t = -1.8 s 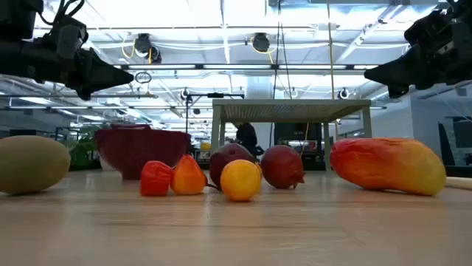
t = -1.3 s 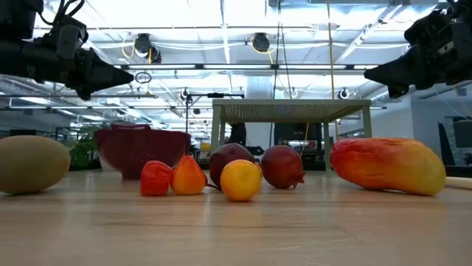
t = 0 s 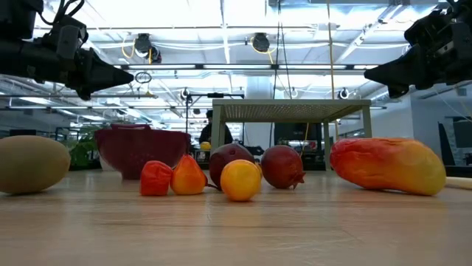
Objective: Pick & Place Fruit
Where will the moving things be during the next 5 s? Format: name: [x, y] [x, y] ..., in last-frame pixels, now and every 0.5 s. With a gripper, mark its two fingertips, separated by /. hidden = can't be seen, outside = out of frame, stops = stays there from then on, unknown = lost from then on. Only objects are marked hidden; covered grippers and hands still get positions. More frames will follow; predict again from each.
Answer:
robot's left gripper: [134, 77]/[134, 77] [134, 78]/[134, 77] [134, 54]/[134, 53] [142, 50]/[143, 49] [143, 71]/[144, 70] [112, 103]/[114, 102] [111, 105]/[118, 100] [101, 125]/[123, 116] [104, 143]/[127, 136] [97, 153]/[121, 149] [102, 153]/[114, 150]

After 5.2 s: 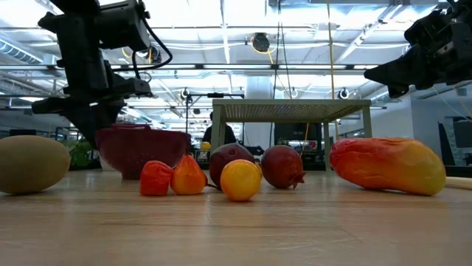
maroon colander bowl: [142, 151] [140, 151] [153, 86] [188, 48] [220, 42] [235, 44] [240, 46] [250, 60] [252, 73] [252, 78] [253, 81]
robot's left gripper: [103, 152]/[111, 151] [104, 151]/[104, 151] [130, 95]/[130, 95] [171, 51]/[171, 51] [210, 53]/[210, 53] [220, 53]/[220, 53] [224, 53]/[224, 53] [232, 71]/[232, 71] [233, 82]/[233, 82] [234, 86]/[234, 86] [234, 87]/[234, 87]

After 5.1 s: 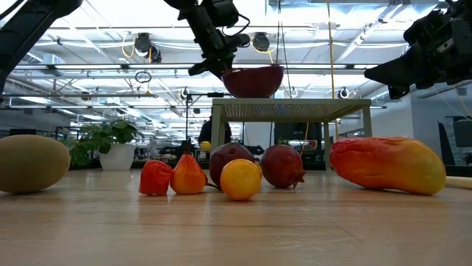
robot's left gripper: [233, 87]/[233, 87] [234, 87]/[234, 87] [233, 88]/[235, 87] [231, 89]/[233, 87] [228, 81]/[231, 79] [231, 56]/[233, 54] [226, 44]/[226, 44] [232, 41]/[232, 41] [238, 47]/[238, 47] [187, 50]/[187, 50] [144, 60]/[144, 59]
robot's right gripper: [365, 77]/[365, 77] [365, 77]/[365, 77] [365, 77]/[365, 77] [365, 77]/[365, 77] [365, 77]/[365, 77] [365, 77]/[365, 77] [365, 77]/[365, 77] [365, 77]/[365, 77] [365, 77]/[365, 77] [359, 66]/[359, 66] [350, 52]/[350, 52]

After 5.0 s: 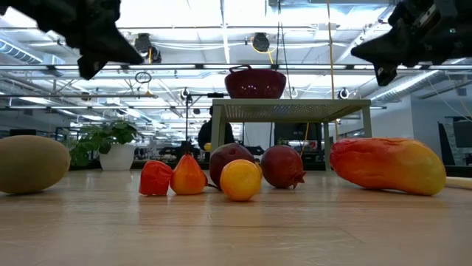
robot's left gripper: [144, 60]/[144, 59] [125, 71]/[125, 70] [118, 66]/[118, 66] [118, 67]/[118, 66] [105, 64]/[105, 64] [93, 71]/[93, 71] [85, 74]/[85, 74] [84, 71]/[84, 70] stops
robot's right gripper: [350, 52]/[350, 52] [344, 43]/[344, 43] [343, 31]/[343, 31] [351, 26]/[351, 26] [356, 35]/[356, 35] [354, 39]/[354, 39] [361, 44]/[361, 44] [386, 53]/[386, 53] [371, 58]/[373, 67] [366, 58]/[373, 78] [360, 45]/[365, 72]

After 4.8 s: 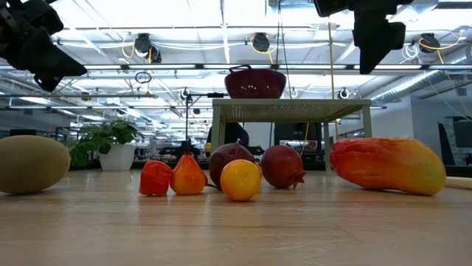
red-yellow papaya: [388, 166] [388, 166] [388, 166] [388, 166] [388, 166] [389, 165] [390, 165] [390, 165] [391, 165] [391, 166] [385, 148]
robot's right gripper: [360, 48]/[365, 73] [355, 48]/[363, 81] [346, 46]/[351, 85] [353, 75]/[375, 101] [366, 121]/[392, 143] [360, 141]/[387, 162] [354, 160]/[385, 184] [355, 163]/[384, 187] [358, 164]/[382, 187] [360, 164]/[382, 187] [365, 169]/[383, 186]

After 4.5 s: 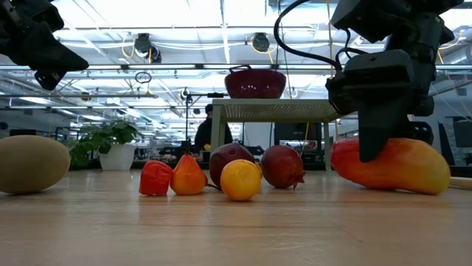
red-yellow papaya: [391, 166] [385, 148] [379, 131] [366, 106] [325, 48] [290, 2] [277, 14] [264, 40] [261, 60] [261, 70] hidden
robot's right gripper: [360, 164]/[382, 187] [365, 169]/[383, 186] [360, 165]/[375, 180] [333, 91]/[348, 119] outside/[295, 19] outside/[277, 6] [267, 2]/[273, 19] [251, 44]/[260, 53] [250, 67]/[258, 73] [251, 72]/[260, 77] [252, 72]/[261, 77]

